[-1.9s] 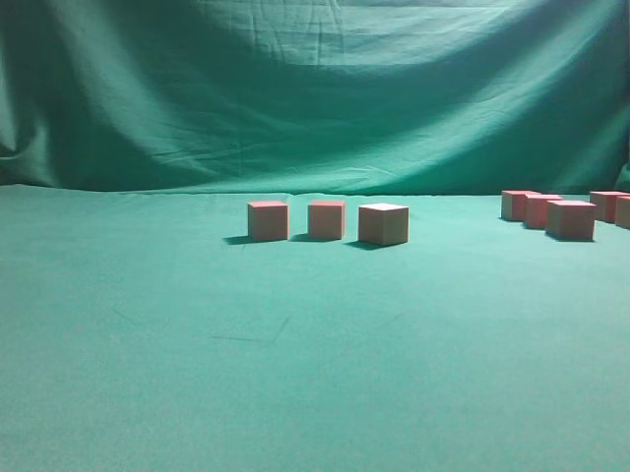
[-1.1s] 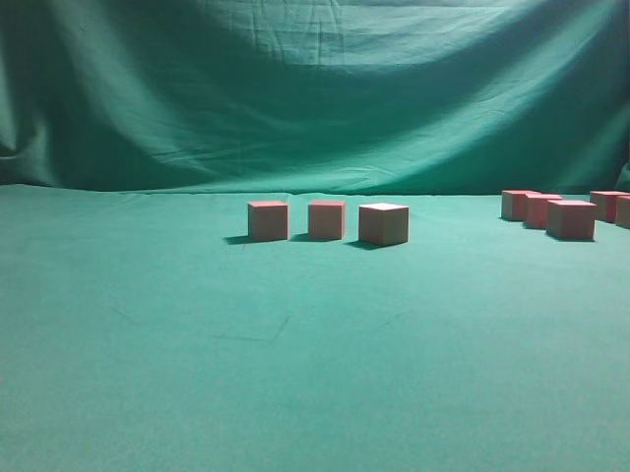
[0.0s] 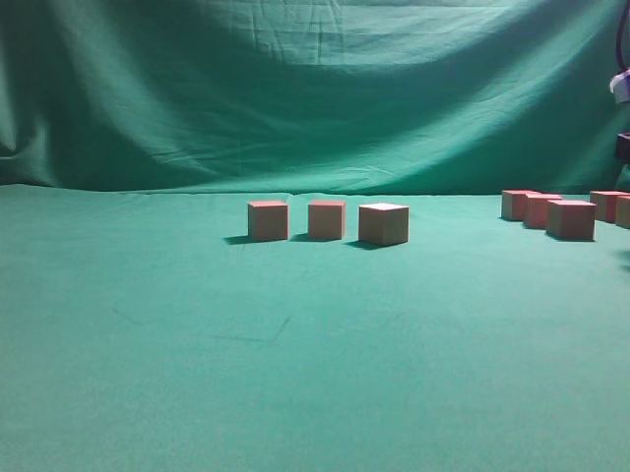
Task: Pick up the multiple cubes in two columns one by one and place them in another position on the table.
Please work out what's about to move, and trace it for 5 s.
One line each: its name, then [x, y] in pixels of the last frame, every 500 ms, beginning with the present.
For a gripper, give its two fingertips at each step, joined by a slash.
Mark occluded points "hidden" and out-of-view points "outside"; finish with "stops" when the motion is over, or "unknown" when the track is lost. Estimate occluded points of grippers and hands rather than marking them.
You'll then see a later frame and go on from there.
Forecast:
pink cube: hidden hidden hidden [214, 14] [188, 147] [216, 189] [227, 215] [224, 213] [225, 221] [226, 228] [224, 231]
black robot gripper: outside outside outside [176, 19]/[243, 35] [156, 163]/[215, 169] [190, 207]/[241, 209] [202, 233]/[252, 234] [198, 231]/[248, 232] [200, 238]/[250, 238] [197, 242]/[254, 241] [173, 239]/[267, 236]

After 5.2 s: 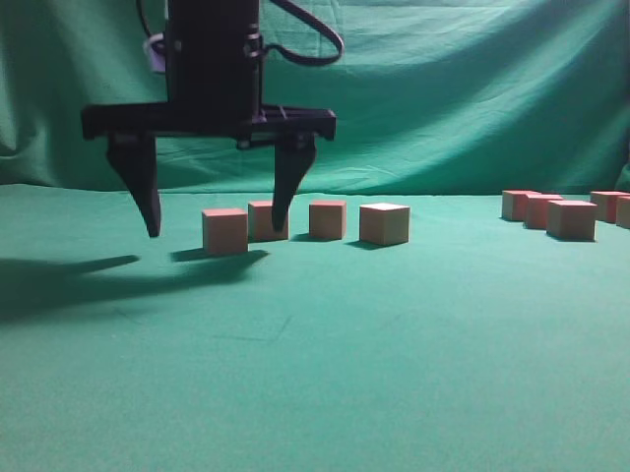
pink cube: [570, 219] [570, 219] [570, 219] [570, 219] [570, 219] [570, 219] [569, 219] [568, 219] [519, 199] [397, 148] [276, 97]
black robot gripper: [154, 236]/[278, 231] outside outside outside outside [535, 181]/[626, 172] [540, 198]/[614, 190] [545, 215]/[600, 208] [499, 205]/[544, 198] [374, 155]/[424, 145] [250, 105]/[303, 92]

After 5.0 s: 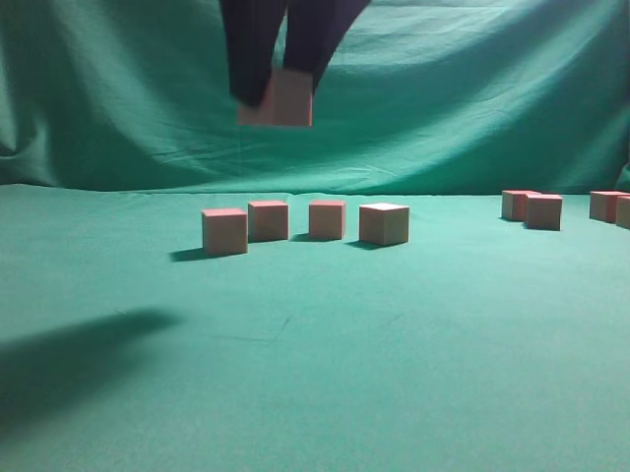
pink cube: [276, 97] [242, 190] [247, 226] [247, 233] [246, 239] stops
black robot gripper: [250, 105]/[303, 92] [219, 198]/[263, 187] [225, 233]/[269, 221] [209, 240]/[281, 224] [192, 248]/[293, 227] [183, 252]/[300, 228] outside outside outside outside outside

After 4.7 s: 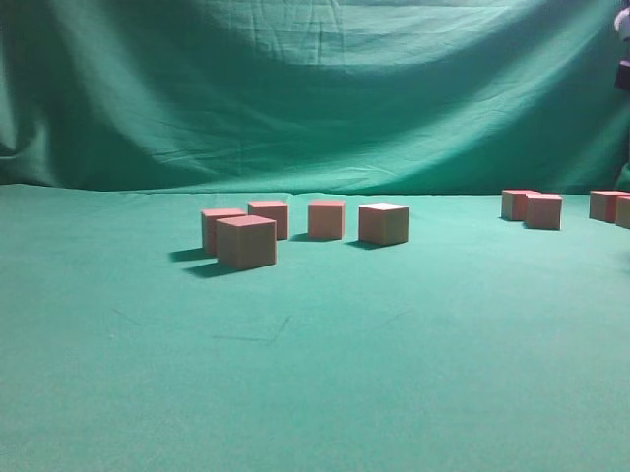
pink cube: hidden hidden hidden hidden [455, 20] [370, 115] [306, 195] [302, 221] [299, 234] [300, 241] [301, 249]
black robot gripper: outside outside outside outside [433, 39]/[479, 42] [358, 139]/[390, 133] [300, 222]/[323, 209] [292, 248]/[320, 231] [288, 261]/[319, 244] [289, 268]/[322, 249] [291, 275]/[326, 254]

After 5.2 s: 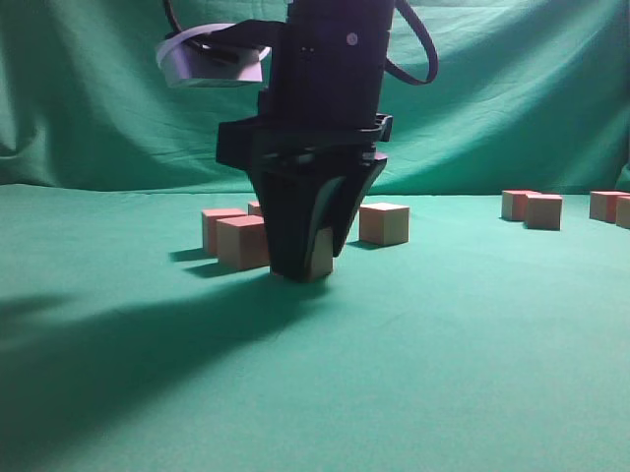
pink cube: [542, 211] [542, 211] [542, 211] [542, 211] [542, 211] [542, 211] [542, 211] [539, 185] [535, 61] hidden hidden
black robot gripper: [292, 278]/[328, 256] [261, 207]/[340, 179] [249, 88]/[333, 87] outside [538, 123]/[618, 121] [517, 168]/[592, 168] [505, 206]/[571, 208] [518, 200]/[559, 198] [511, 76]/[560, 73] outside outside

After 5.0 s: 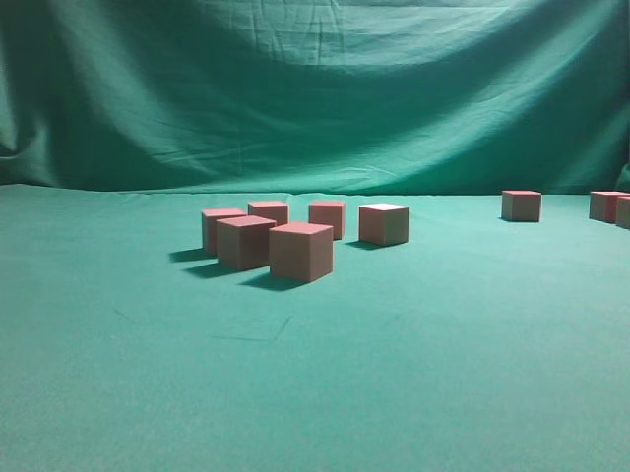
pink cube: hidden [374, 35] [368, 122] [362, 209] [362, 247] [367, 257] stops
black robot gripper: outside [336, 68]/[405, 51] [333, 152]/[398, 137] [330, 236]/[390, 224] [325, 274]/[395, 260] [319, 287]/[407, 268] [305, 211]/[426, 194] outside outside [619, 159]/[628, 157] [601, 199]/[628, 198]

